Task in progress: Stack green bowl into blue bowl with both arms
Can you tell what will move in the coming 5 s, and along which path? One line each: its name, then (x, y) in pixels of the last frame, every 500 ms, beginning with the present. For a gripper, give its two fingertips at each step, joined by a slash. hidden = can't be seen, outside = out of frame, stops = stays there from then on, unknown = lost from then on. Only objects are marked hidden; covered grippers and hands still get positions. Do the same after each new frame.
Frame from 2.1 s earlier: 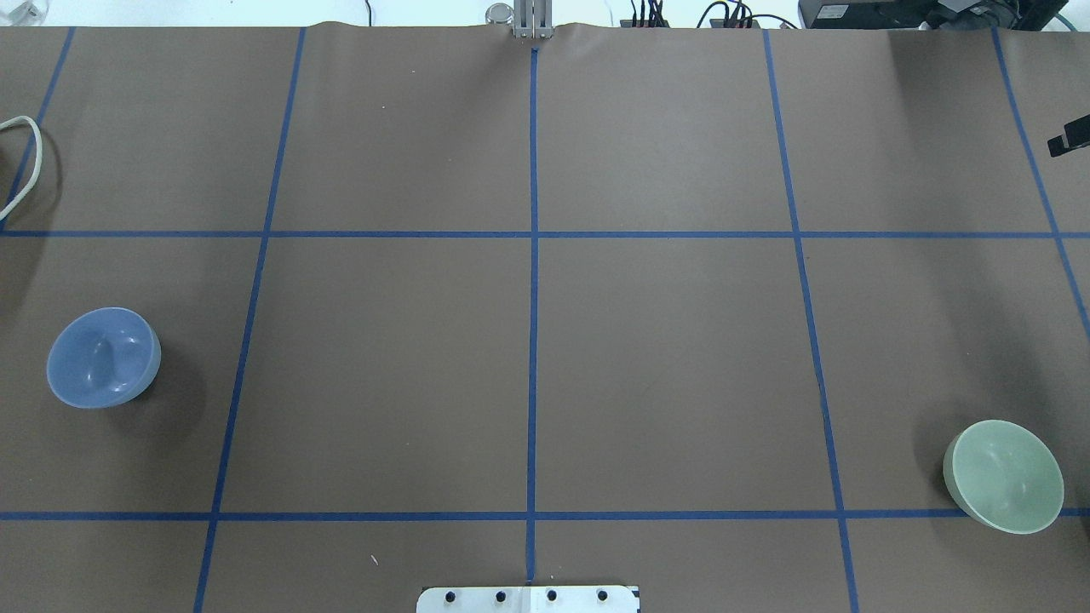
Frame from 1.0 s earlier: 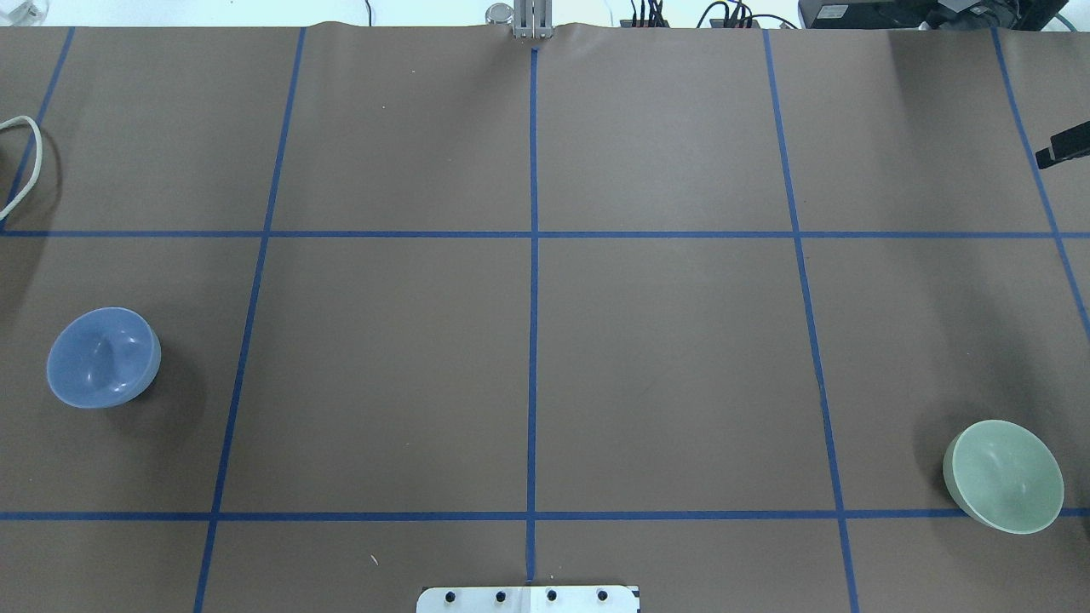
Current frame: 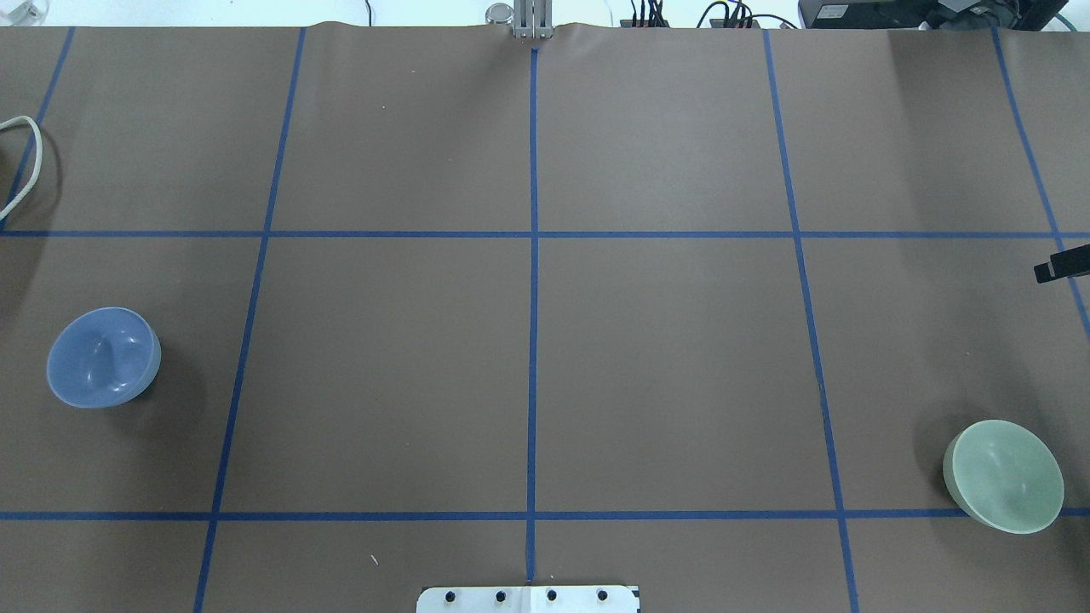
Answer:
blue bowl: (104, 358) (104, 358) (104, 358) (104, 358) (105, 356) (108, 350) (112, 345) (153, 323) (238, 254) (348, 209) (430, 200)
robot's left gripper: outside outside outside/(21, 273) (12, 285)/(62, 295) (46, 315)/(95, 327) (57, 330)/(100, 341) (82, 337)/(87, 338) (122, 317)/(125, 317) (226, 238)/(229, 238) (321, 207)/(324, 207) (398, 211)/(401, 211)
robot's right gripper: (1040, 273)/outside (1035, 292)/outside (1037, 301)/outside (1034, 306)/outside (1032, 304)/outside (1031, 303)/outside (1030, 302)/outside (1026, 312)/(1086, 304) (1012, 346)/(1070, 335) (1017, 388)/(1068, 372) (1033, 432)/(1080, 410)

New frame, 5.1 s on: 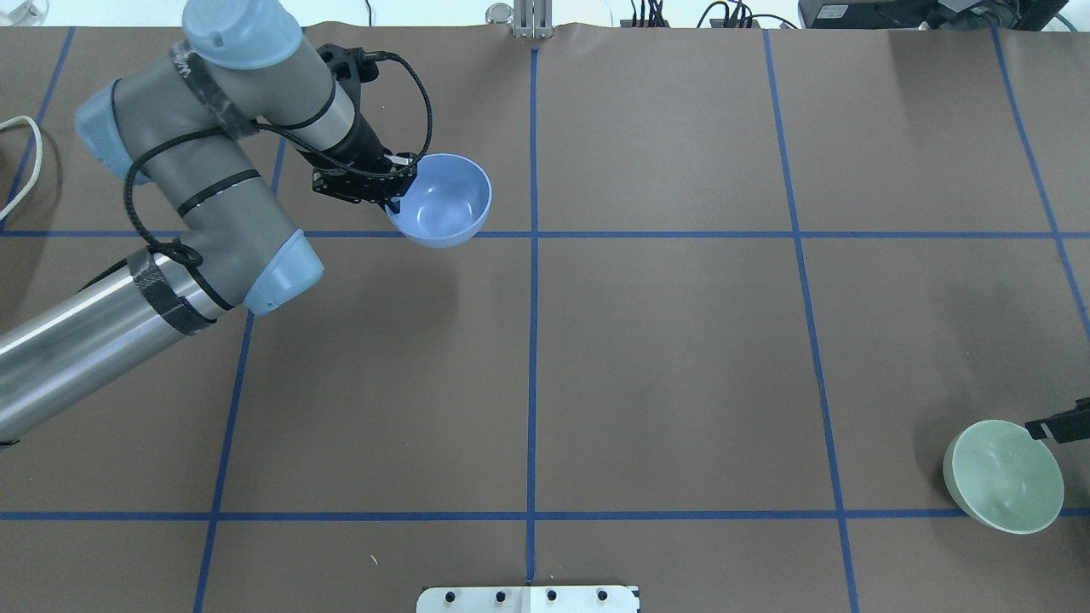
blue bowl: (439, 201) (477, 219) (502, 247) (522, 280) (531, 296) stops
green bowl: (1003, 477) (1003, 477) (1003, 477) (1003, 477) (1003, 477) (1003, 477) (1003, 477) (1003, 476) (988, 459) (899, 364) (760, 213)
robot's left gripper: (405, 212)/(407, 211) (434, 228)/(437, 228) (458, 259)/(461, 258) (479, 289)/(481, 289) (489, 309)/(492, 308) (479, 310)/(499, 308) (436, 283)/(498, 274) (384, 244)/(446, 232) (272, 224)/(333, 219) (112, 213)/(171, 220) outside/(26, 210)
robot's right gripper: (1034, 436)/(1080, 413) (1040, 455)/(1085, 429) (1035, 463)/(1079, 435) (1030, 463)/(1074, 434) (1029, 462)/(1073, 434) (1028, 463)/(1071, 434) (1027, 463)/(1061, 441) (1030, 458)/(1037, 453) (1009, 439)/(1011, 437) (939, 311)/(941, 311) (807, 199)/(810, 199)

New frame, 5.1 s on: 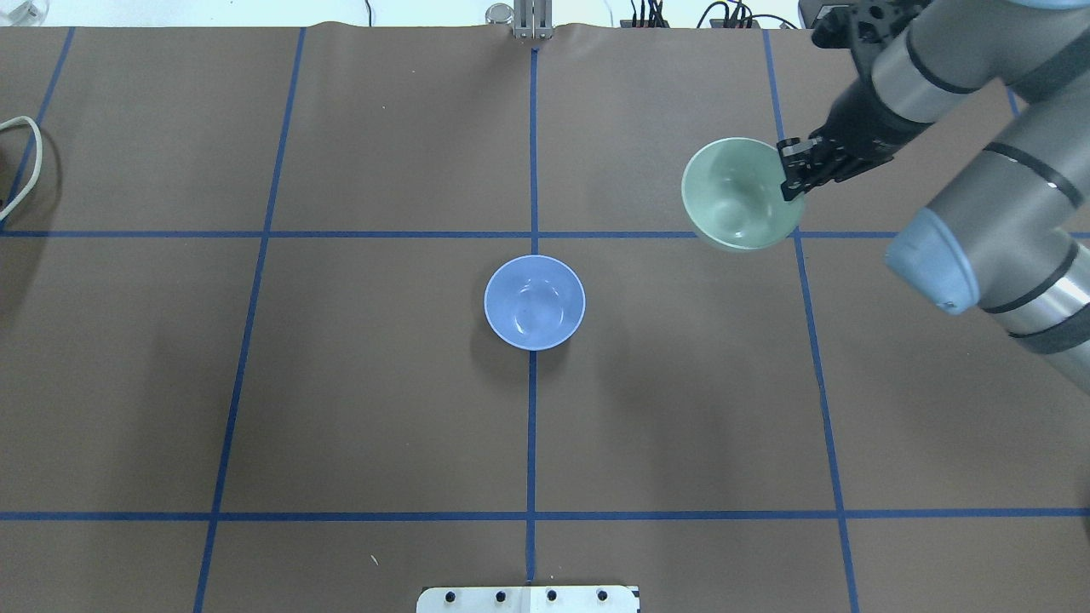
green bowl: (743, 194) (623, 224) (558, 259) (542, 273) (531, 283) (531, 284) (529, 286) (528, 291) (534, 298) stops
robot's left gripper: outside/(10, 209) outside outside outside stops
robot's right gripper: (791, 197)/(794, 197) (673, 225)/(676, 225) (609, 262)/(612, 262) (581, 282)/(584, 282) (576, 285)/(579, 285) (577, 286)/(580, 286) (574, 288)/(577, 287) (572, 289)/(575, 289) (557, 286)/(590, 285) (573, 230)/(636, 231) (705, 153)/(766, 154)

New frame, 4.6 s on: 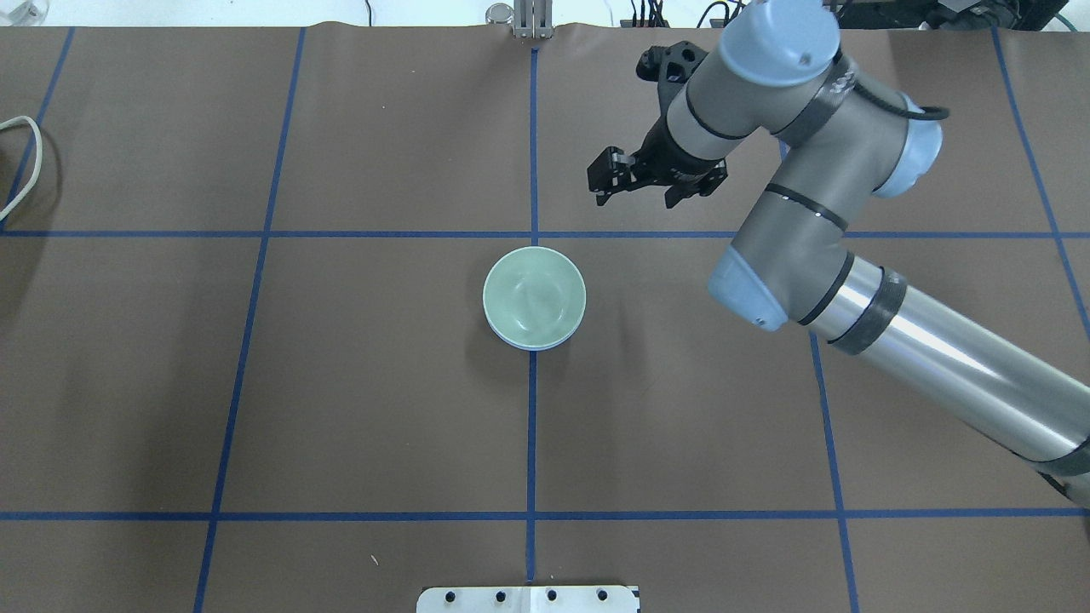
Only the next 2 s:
robot's right gripper: (599, 203)/(662, 206) (750, 142)/(811, 142) (894, 155)/(952, 152) (975, 181)/(1035, 180) (1034, 186)/outside

